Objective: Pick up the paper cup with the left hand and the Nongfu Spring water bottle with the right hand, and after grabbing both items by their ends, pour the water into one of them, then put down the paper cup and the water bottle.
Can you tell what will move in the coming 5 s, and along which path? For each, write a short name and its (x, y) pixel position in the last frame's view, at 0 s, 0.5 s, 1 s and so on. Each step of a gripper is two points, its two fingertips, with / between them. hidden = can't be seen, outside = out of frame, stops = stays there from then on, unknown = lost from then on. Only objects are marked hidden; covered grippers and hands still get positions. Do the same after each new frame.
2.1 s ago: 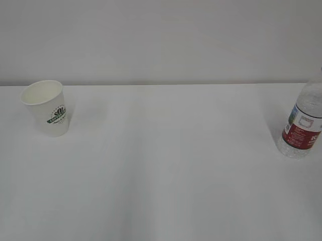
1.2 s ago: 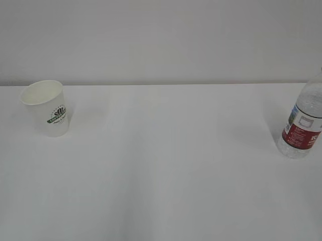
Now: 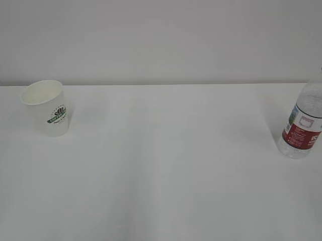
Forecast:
robot's left gripper: outside outside outside outside outside outside outside outside outside outside/(8, 104) outside/(23, 137)

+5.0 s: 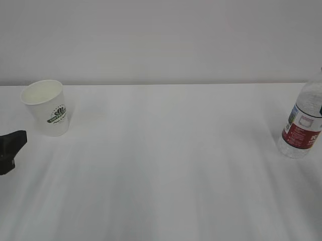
robot's left gripper: outside/(23, 135) outside/(21, 158) (2, 168)/(27, 171) (2, 168)/(27, 171) (2, 167)/(27, 170) outside/(32, 171) (2, 154)/(36, 158) stops
robot's right gripper: outside (310, 140)/outside (318, 148)/outside outside (316, 168)/outside (311, 168)/outside (308, 150)/outside (299, 147)/outside (299, 133)/outside (300, 123)/outside (295, 125)/outside

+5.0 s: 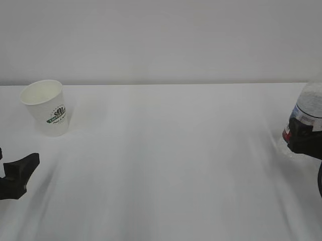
clear water bottle with red label: (306, 116) (306, 116) (307, 115) (307, 114) (310, 118) (308, 104) (296, 103) (292, 105) (292, 108) stops
robot's left gripper: (4, 155)/(35, 159) (4, 155)/(34, 158) (1, 155)/(31, 158) outside/(30, 157) outside/(30, 157) outside/(30, 157) (0, 155)/(30, 157) (0, 155)/(30, 157) (5, 153)/(36, 156) (21, 155)/(51, 156) (10, 140)/(35, 140)
robot's right gripper: (294, 126)/outside (288, 124)/(320, 124) (287, 118)/(316, 119) (285, 119)/(310, 117) (291, 126)/(317, 123) (286, 111)/(312, 105) (264, 116)/(288, 108) (265, 120)/(288, 111) stops

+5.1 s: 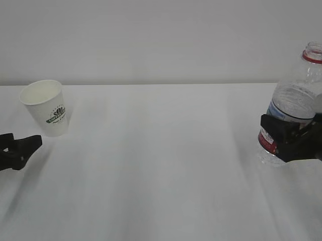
white paper cup with green logo: (48, 108) (48, 108) (48, 108) (48, 108) (48, 105) (50, 102) (52, 100) (55, 97) (57, 95) (59, 92) (57, 94)
robot's left gripper: (15, 139)/(39, 140) (21, 123)/(43, 125) (23, 118)/(45, 122) (30, 121)/(50, 125) (37, 116)/(57, 121) (46, 107)/(66, 113) (46, 109)/(68, 115) (47, 106)/(68, 111) (53, 108)/(71, 112) (60, 102)/(76, 108) (54, 98)/(70, 106)

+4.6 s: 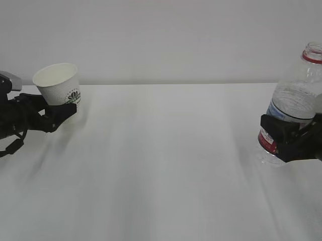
white paper cup with green logo: (60, 91) (56, 95) (64, 109) (102, 132) (139, 155) (155, 167) (158, 171) (161, 174) (161, 174) (161, 171) (160, 170)
clear water bottle with red label: (292, 108) (288, 111) (281, 116) (276, 120) (270, 125) (267, 124) (264, 121) (261, 117) (258, 107) (248, 98) (232, 89)
robot's left gripper: (58, 101)/(74, 107) (56, 103)/(72, 112) (67, 116)/(79, 132) (101, 128)/(108, 149) (140, 154)/(144, 185) (158, 164)/(165, 196) (158, 168)/(164, 200) (159, 173)/(163, 206) (159, 174)/(163, 206) (158, 170)/(163, 202) (159, 170)/(164, 201)
robot's right gripper: (265, 121)/(288, 113) (262, 126)/(284, 116) (255, 131)/(277, 120) (247, 139)/(267, 126) (244, 143)/(263, 130) (242, 143)/(261, 130) (239, 148)/(256, 132) (236, 137)/(253, 120) (233, 127)/(250, 110) (226, 118)/(242, 97) (208, 117)/(222, 94)

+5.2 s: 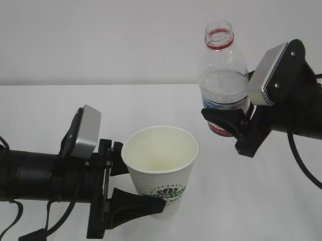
white paper cup with green logo: (160, 170) (160, 169) (160, 169) (160, 168) (160, 168) (161, 170) (162, 173) (167, 173) (167, 169) stops
clear water bottle with red label: (225, 86) (225, 88) (220, 87) (216, 86) (212, 84) (212, 88) (212, 91) (212, 93) (212, 89) (213, 85) (214, 82)
robot's left gripper: (159, 170)/(164, 201) (160, 168)/(164, 200) (160, 168)/(165, 200) (160, 168)/(165, 200) (160, 167)/(164, 200) (160, 167)/(164, 200) (161, 171)/(164, 205) (165, 169)/(169, 204) stops
robot's right gripper: (205, 114)/(219, 89) (207, 116)/(219, 90) (198, 116)/(210, 88) (196, 109)/(206, 79) (197, 111)/(205, 79) (200, 112)/(205, 80) (202, 113)/(206, 80) (203, 113)/(205, 80) (206, 105)/(208, 72) (209, 98)/(211, 65) (209, 88)/(211, 55)

